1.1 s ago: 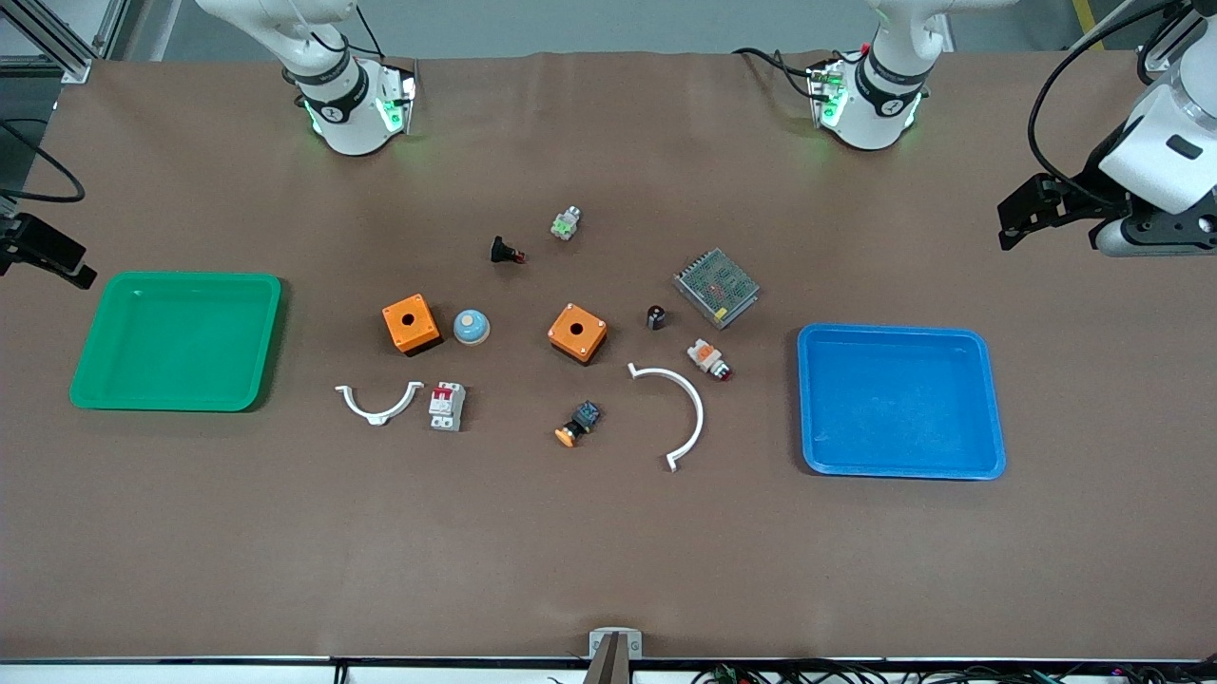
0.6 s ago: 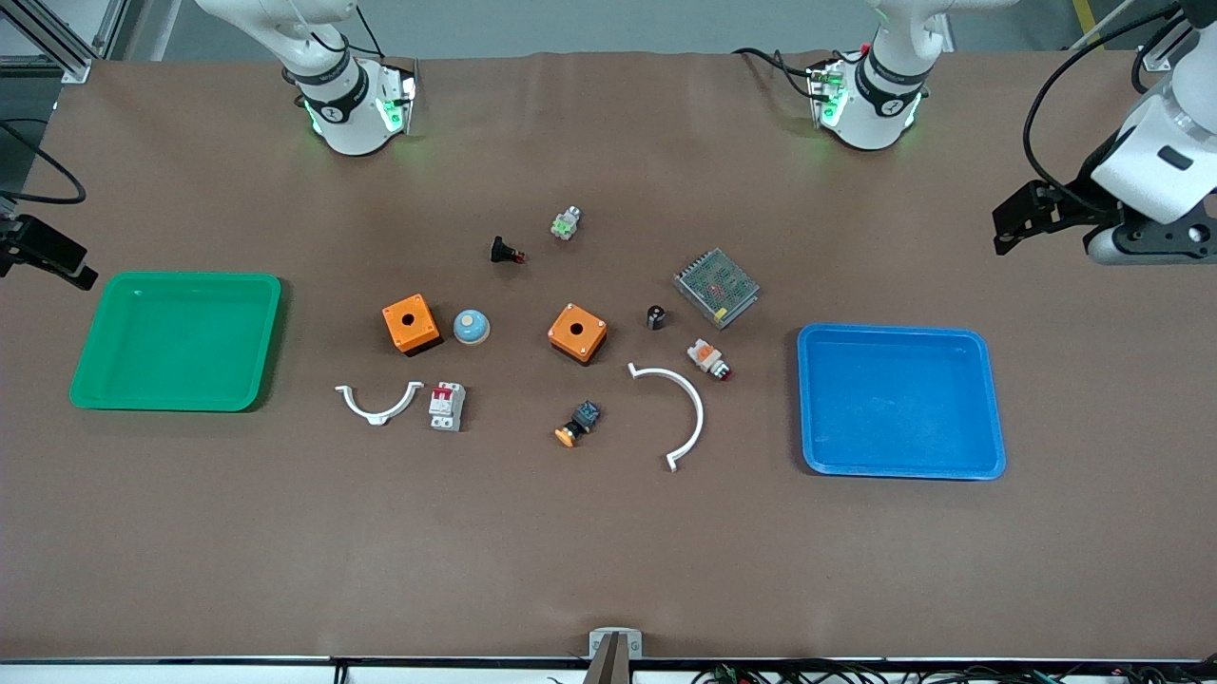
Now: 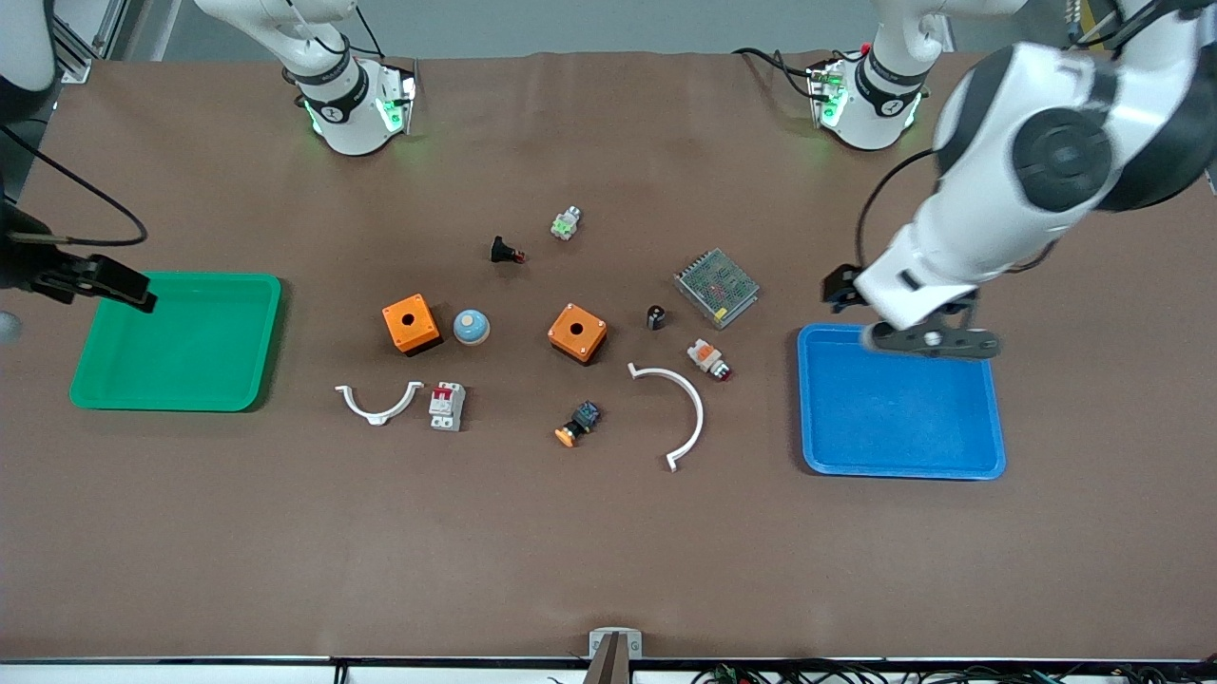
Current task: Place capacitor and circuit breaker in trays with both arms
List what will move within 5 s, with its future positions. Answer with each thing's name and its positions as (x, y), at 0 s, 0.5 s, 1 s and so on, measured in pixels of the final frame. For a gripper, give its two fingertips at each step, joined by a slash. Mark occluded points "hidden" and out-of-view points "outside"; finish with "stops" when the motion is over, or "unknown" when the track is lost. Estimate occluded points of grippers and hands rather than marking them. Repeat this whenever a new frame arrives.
small black cylindrical capacitor: (656, 317) (656, 317) hidden hidden hidden hidden (776, 357) (854, 373) (892, 379) stops
white and red circuit breaker: (447, 407) (447, 407) (447, 407) (447, 407) (447, 407) (447, 407) (444, 406) (390, 393) (299, 374) (162, 349) (158, 340)
robot's left gripper: (833, 307)/(902, 313) (731, 322)/(788, 321) (658, 323)/(699, 318) (644, 320)/(678, 315) (644, 320)/(667, 317) (657, 334)/(675, 330) (788, 372)/(808, 368) (878, 379)/(897, 377) (886, 385)/(903, 383) (884, 391)/(910, 388) (931, 384)/(991, 379)
robot's right gripper: (80, 297)/(154, 305) (262, 327)/(326, 328) (347, 378)/(404, 382) (381, 394)/(434, 399) (407, 403)/(458, 408) (412, 405)/(459, 410) (427, 409)/(448, 411) (420, 410)/(441, 412) (273, 378)/(296, 379) (138, 354)/(161, 353) (137, 344)/(158, 343)

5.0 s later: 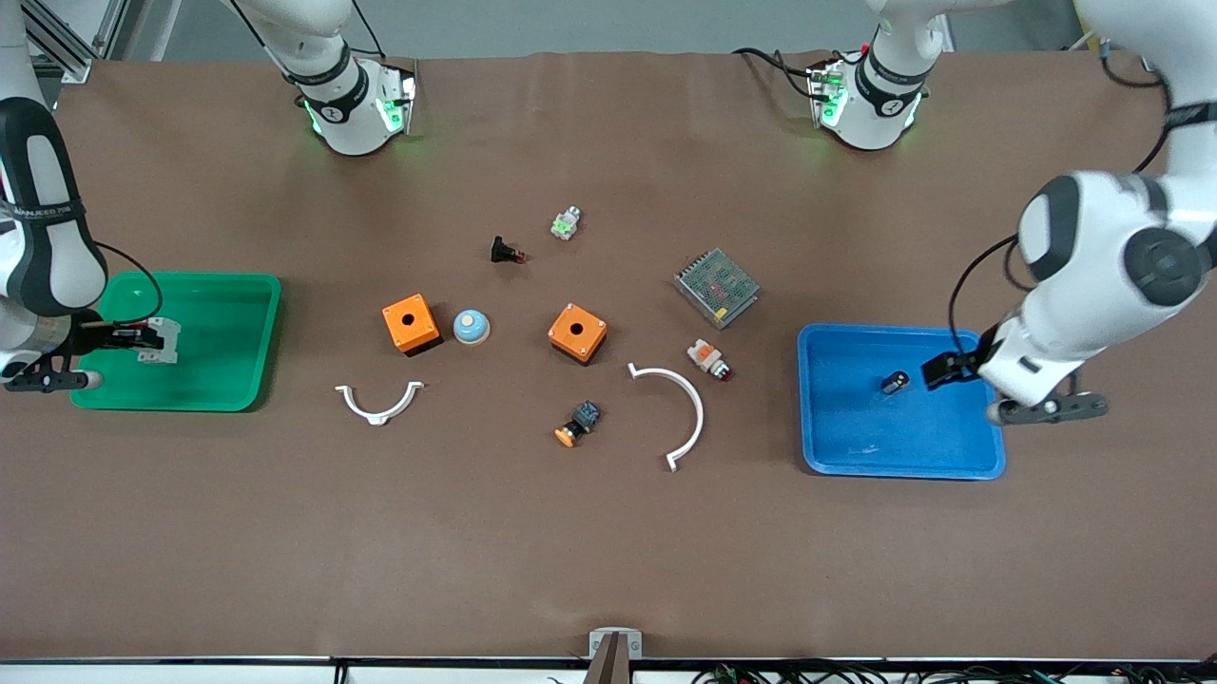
robot's left gripper: (930, 385)/(990, 380) (990, 333)/(1066, 331) (1012, 258)/(1096, 256) (1008, 227)/(1092, 226) (1008, 227)/(1091, 225) (1003, 230)/(1086, 228) (1002, 230)/(1085, 228) (999, 229)/(1081, 228) (993, 234)/(1075, 234) stops
robot's right gripper: (137, 344)/(157, 343) (143, 343)/(164, 342) (143, 340)/(163, 339) (136, 335)/(164, 334) (73, 315)/(131, 317) (81, 295)/(151, 295) (120, 288)/(188, 292) (32, 283)/(111, 289) outside/(77, 286) stops

